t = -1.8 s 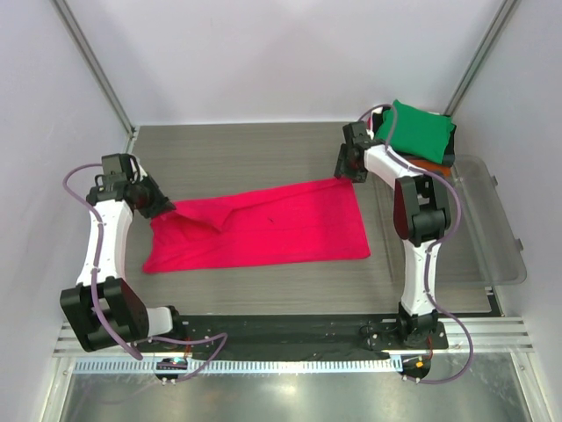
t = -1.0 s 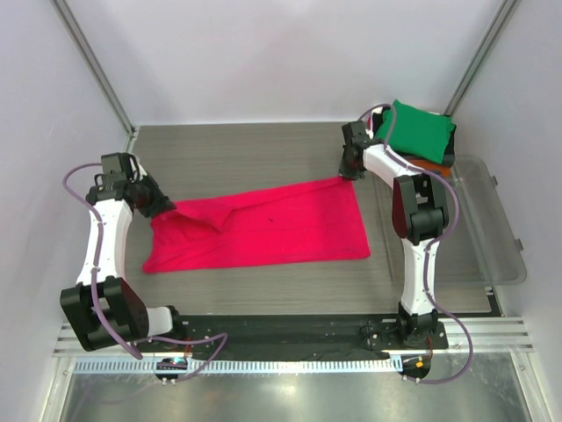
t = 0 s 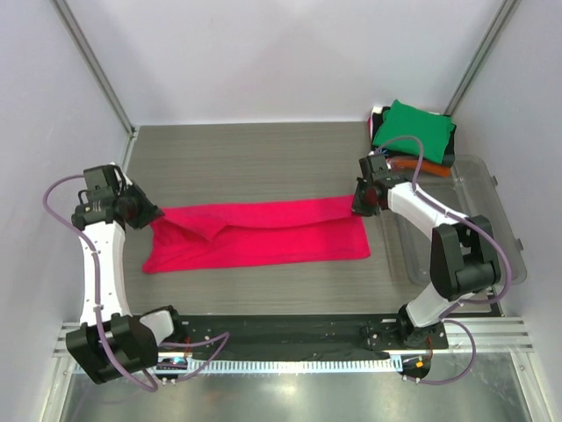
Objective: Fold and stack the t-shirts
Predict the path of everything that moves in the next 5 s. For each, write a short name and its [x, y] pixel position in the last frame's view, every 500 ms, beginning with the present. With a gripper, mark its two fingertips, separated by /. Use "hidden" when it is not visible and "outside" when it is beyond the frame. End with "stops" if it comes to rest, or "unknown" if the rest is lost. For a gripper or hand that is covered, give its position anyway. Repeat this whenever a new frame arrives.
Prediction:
robot's left gripper: [162, 213]/[162, 213] [148, 241]/[168, 222] [176, 250]/[192, 233] [188, 241]/[201, 226] [241, 159]/[262, 148] [220, 138]/[248, 129] [196, 248]/[224, 237] [200, 259]/[226, 247] [200, 262]/[224, 248] [201, 268]/[223, 255] [208, 283]/[226, 273]
robot's right gripper: [355, 213]/[355, 213] [349, 222]/[371, 229] [323, 206]/[345, 210] [326, 228]/[347, 231] [260, 313]/[282, 307] [258, 268]/[282, 265] [266, 289]/[287, 286] [266, 321]/[283, 318] [258, 315]/[274, 313] [267, 313]/[276, 312] [289, 313]/[289, 313]

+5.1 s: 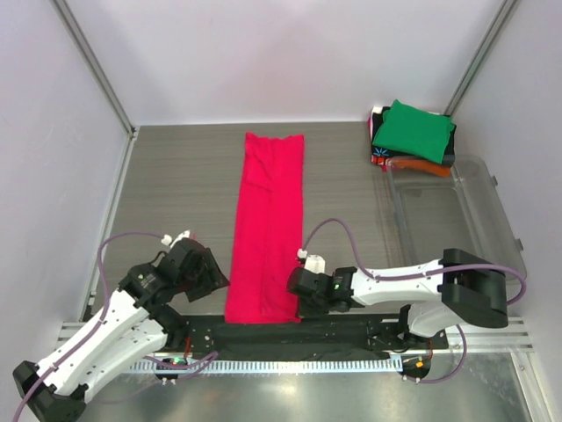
red t-shirt: [269, 230] [270, 231] [270, 229] [270, 223] [271, 203] [272, 197] stops
robot's left gripper: [212, 290]/[228, 282] [222, 317]/[238, 312] [231, 314]/[234, 313] [237, 291]/[237, 291] [237, 246]/[237, 246] [241, 211]/[241, 211] [242, 199]/[242, 199] [244, 198]/[245, 198] [232, 184]/[251, 176] [246, 235]/[258, 229] [244, 245]/[254, 241]
robot's right gripper: [298, 315]/[298, 315] [302, 315]/[302, 315] [302, 316]/[302, 316] [300, 295]/[300, 295] [307, 243]/[307, 243] [309, 216]/[309, 216] [306, 200]/[306, 200] [302, 201]/[303, 201] [293, 183]/[314, 183] [286, 238]/[294, 238] [291, 244]/[296, 245]

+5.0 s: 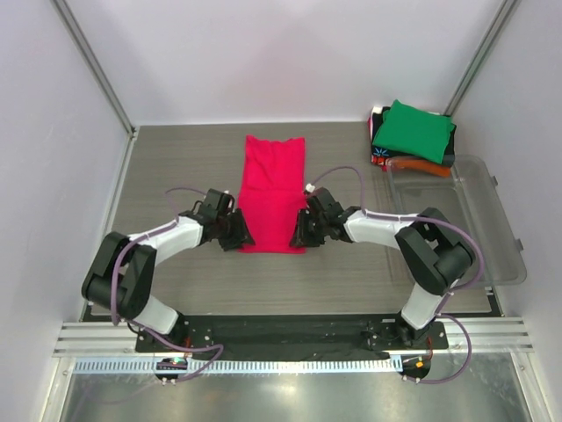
red t-shirt: [273, 197] [279, 205] [279, 205] [279, 205] [279, 205] [279, 208] [278, 213] [275, 219] [277, 215] [274, 206] [275, 204]
robot's left gripper: [243, 246]/[253, 242] [225, 250]/[242, 243] [230, 270]/[245, 263] [240, 263]/[249, 258] [244, 261]/[249, 259] [246, 259]/[246, 259] [242, 256]/[242, 256] [233, 234]/[233, 234] [239, 199]/[239, 199] [238, 173]/[239, 172] [226, 187]/[238, 179]
robot's right gripper: [292, 245]/[297, 245] [297, 252]/[317, 254] [309, 255]/[325, 256] [309, 257]/[317, 259] [311, 258]/[314, 259] [312, 259]/[312, 259] [318, 262]/[318, 262] [320, 231]/[320, 231] [322, 198]/[322, 198] [310, 171]/[311, 171] [305, 187]/[327, 192]

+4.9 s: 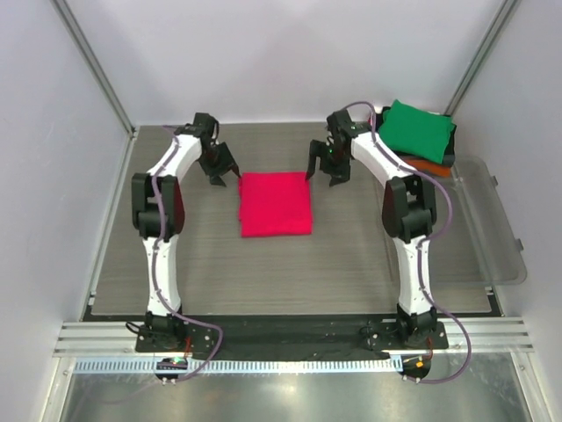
red t-shirt: [275, 204] [275, 204] [274, 205] [274, 206] [274, 206] [276, 206] [295, 200] [337, 175] [366, 139] [381, 125] [391, 117]
robot's left gripper: [228, 184]/[240, 176] [250, 211]/[261, 206] [236, 234]/[249, 232] [196, 231]/[223, 229] [191, 238]/[218, 235] [191, 237]/[217, 235] [183, 236]/[209, 233] stops
robot's right gripper: [305, 179]/[328, 184] [296, 221]/[307, 223] [283, 246]/[304, 248] [305, 185]/[328, 190] [293, 179]/[308, 184] [288, 196]/[288, 196] [312, 178]/[312, 178] [354, 150]/[354, 150] [377, 113]/[378, 112] [393, 97]/[395, 97] [404, 88]/[406, 87]

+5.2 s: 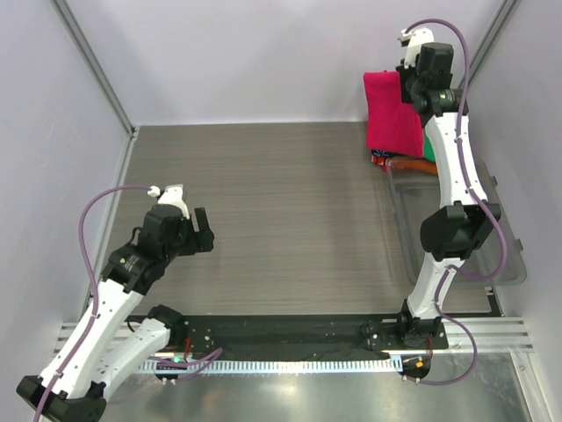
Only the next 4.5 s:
red t-shirt: [393, 113] [399, 105] [407, 112] [414, 120] [422, 125] stops
robot's left gripper: [186, 237]/[212, 234] [187, 237]/[213, 235] [188, 238]/[215, 236] [187, 238]/[213, 235] [186, 238]/[213, 234] [185, 237]/[212, 233] [182, 236]/[212, 233] [165, 240]/[195, 233] [164, 219]/[191, 212] [167, 211]/[195, 204]
robot's right gripper: [407, 86]/[408, 86] [418, 78]/[419, 78] [423, 86]/[424, 86] [438, 99]/[468, 98] [451, 78]/[483, 88] [423, 115]/[453, 130] [396, 194]/[422, 207] [383, 199]/[404, 213] [377, 207]/[396, 222] [375, 211]/[395, 227]

